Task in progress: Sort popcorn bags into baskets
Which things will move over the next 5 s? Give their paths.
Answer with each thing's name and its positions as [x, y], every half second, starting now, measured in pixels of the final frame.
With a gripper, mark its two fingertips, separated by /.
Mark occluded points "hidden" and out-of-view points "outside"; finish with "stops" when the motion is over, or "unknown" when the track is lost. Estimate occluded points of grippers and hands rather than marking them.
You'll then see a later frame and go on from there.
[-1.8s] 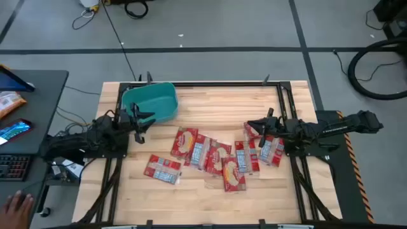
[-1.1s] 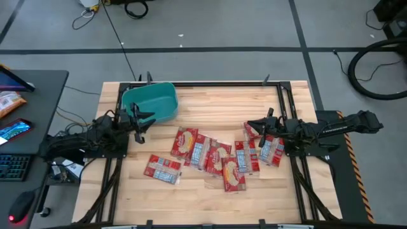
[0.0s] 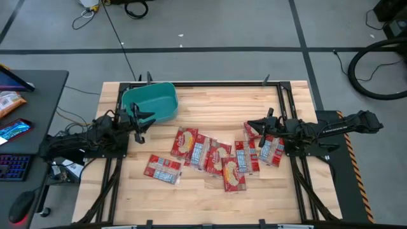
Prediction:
robot's left gripper: [155, 113]/[156, 119] [155, 113]/[156, 119] [155, 113]/[156, 119] [155, 113]/[156, 119] [154, 112]/[155, 118] [150, 109]/[150, 114] [164, 131]/[163, 136] [173, 145]/[173, 150] [188, 155]/[188, 161] [190, 159]/[187, 165] [191, 158]/[188, 162]

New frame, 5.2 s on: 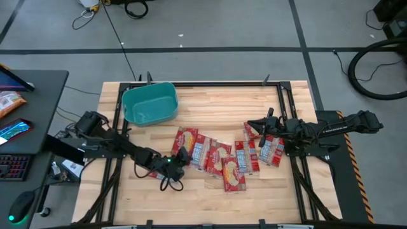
red popcorn bag: [200, 151] [200, 151] [202, 151] [203, 149] [203, 147] [203, 147] [204, 146] [205, 145] [207, 142] [205, 142] [198, 143]
red popcorn bag with blue label: [197, 151] [198, 151] [200, 151] [202, 151] [202, 150] stops
robot's left gripper: [193, 159]/[190, 162] [195, 160]/[192, 163] [196, 159]/[194, 162] [199, 154]/[199, 154] [190, 145]/[190, 146] [198, 155]/[197, 161] [196, 154]/[192, 162] [195, 152]/[192, 158] [196, 152]/[194, 156] [195, 152]/[195, 152] [179, 157]/[179, 158]

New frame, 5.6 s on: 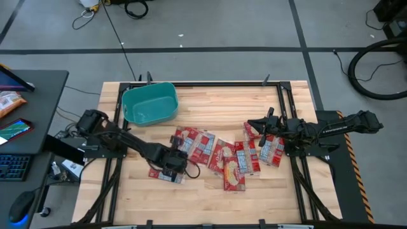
red popcorn bag: [189, 144] [179, 130] [168, 117] [157, 104] [148, 103] [144, 107] [143, 108] [144, 109] [143, 110] stops
robot's left gripper: [180, 154]/[180, 154] [174, 129]/[174, 129] [158, 108]/[158, 108] [148, 96]/[149, 96] [141, 99]/[141, 99] [135, 107]/[135, 107] [139, 109]/[139, 110] [144, 103]/[144, 104] [143, 106]/[142, 107] [130, 113]/[130, 113] [129, 112]/[129, 112]

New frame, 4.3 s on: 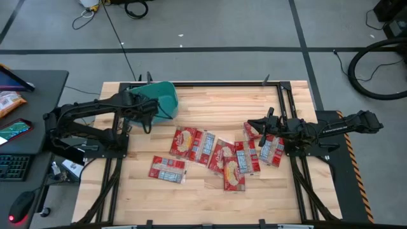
red popcorn bag: [142, 110] [141, 109] [140, 108] [147, 109] [153, 108] stops
robot's left gripper: [135, 113]/[135, 113] [130, 110]/[130, 110] [132, 110]/[132, 111] [140, 105]/[137, 110] [144, 98]/[141, 107] [155, 111]/[154, 119] [163, 123]/[163, 131] [173, 130]/[173, 138] [183, 128]/[183, 136] [191, 121]/[190, 129] [193, 122]/[192, 129]

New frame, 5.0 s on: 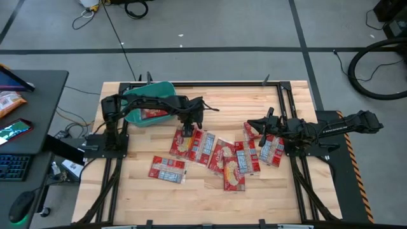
teal basket: [149, 103] [149, 103] [149, 103] [149, 103] [149, 103] [149, 103] [149, 103] [150, 103] [153, 103] [156, 102] [157, 102]
red popcorn bag: [155, 108] [155, 108] [155, 108] [155, 108] [155, 108] [155, 108] [155, 108] [155, 108] [158, 108] [161, 108] [163, 107]
red popcorn bag: [183, 142] [183, 142] [182, 140] [181, 134] [176, 121] [168, 109] [160, 93] [155, 93] [163, 101] [163, 103] [163, 106]
robot's left gripper: [193, 122]/[192, 129] [193, 127]/[193, 131] [192, 128]/[192, 128] [185, 122]/[185, 122] [173, 116]/[173, 116] [161, 101]/[161, 101] [150, 84]/[150, 84] [153, 87]/[154, 87] [157, 94]/[157, 94] [155, 101]/[156, 102] [158, 113]/[161, 118]

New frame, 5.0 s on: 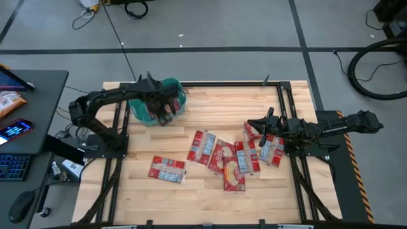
red popcorn bag with blue label: [167, 170] [167, 170] [167, 170] [167, 170] [167, 170] [167, 170] [167, 170] [167, 170] [167, 167] [167, 162] [167, 159]
robot's left gripper: [158, 113]/[161, 118] [174, 139]/[175, 145] [174, 158]/[174, 164] [164, 168]/[164, 174] [158, 172]/[157, 181] [156, 172]/[154, 180] [152, 170]/[151, 178] [150, 175]/[150, 178] [150, 178]/[150, 178] [153, 171]/[153, 171] [152, 158]/[152, 158]

